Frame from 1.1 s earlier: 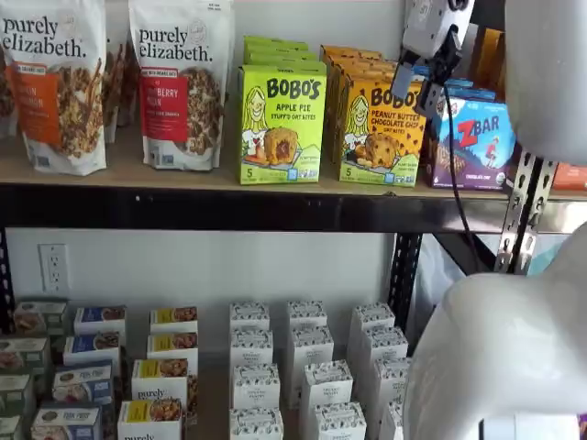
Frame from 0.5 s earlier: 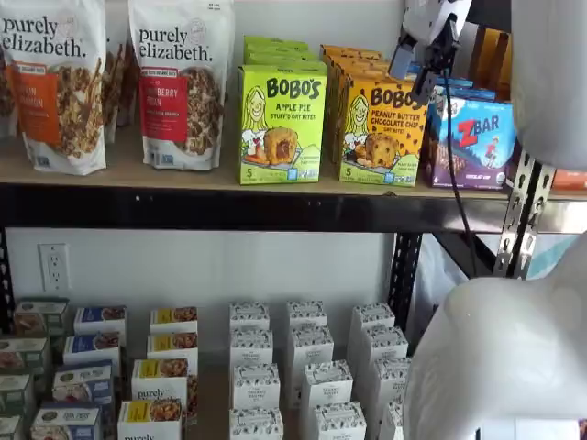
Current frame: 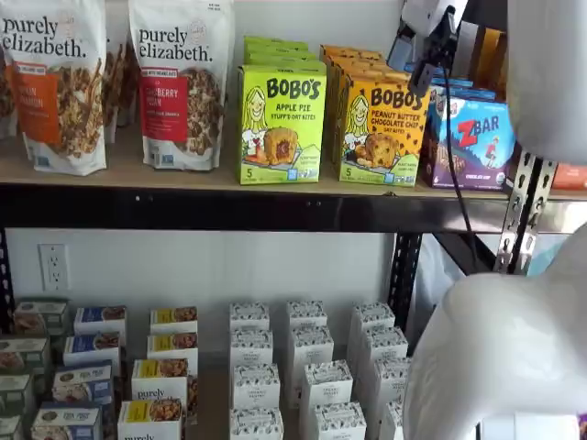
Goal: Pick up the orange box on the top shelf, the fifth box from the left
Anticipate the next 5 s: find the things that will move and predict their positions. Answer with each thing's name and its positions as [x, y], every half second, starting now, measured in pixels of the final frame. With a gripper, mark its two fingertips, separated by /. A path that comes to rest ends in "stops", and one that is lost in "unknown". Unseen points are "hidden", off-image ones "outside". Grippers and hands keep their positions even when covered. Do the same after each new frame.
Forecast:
gripper: [393, 69]/[415, 95] [392, 60]/[412, 85] [383, 58]/[401, 82] [379, 68]/[397, 89] [373, 80]/[391, 104] [370, 83]/[387, 110] [369, 90]/[386, 115] [369, 92]/[385, 119] [369, 93]/[383, 122] stops

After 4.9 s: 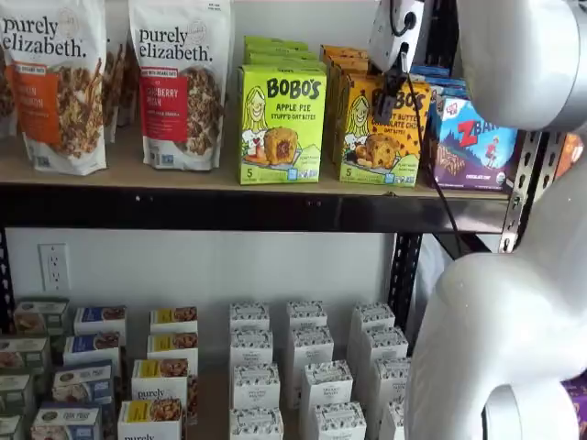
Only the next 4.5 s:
orange Bobo's box: [382, 130] [382, 130] [382, 130] [383, 130] [383, 128] [384, 125] [386, 115] [388, 104] [393, 104] [399, 107]
gripper: [370, 95]/[382, 122] [373, 103]/[381, 122] [375, 109]/[380, 122] [376, 108]/[380, 121] [377, 104]/[381, 116] [377, 102]/[381, 114] [379, 90]/[383, 102] [381, 78]/[385, 90] [386, 77]/[390, 89] [391, 79]/[395, 90]

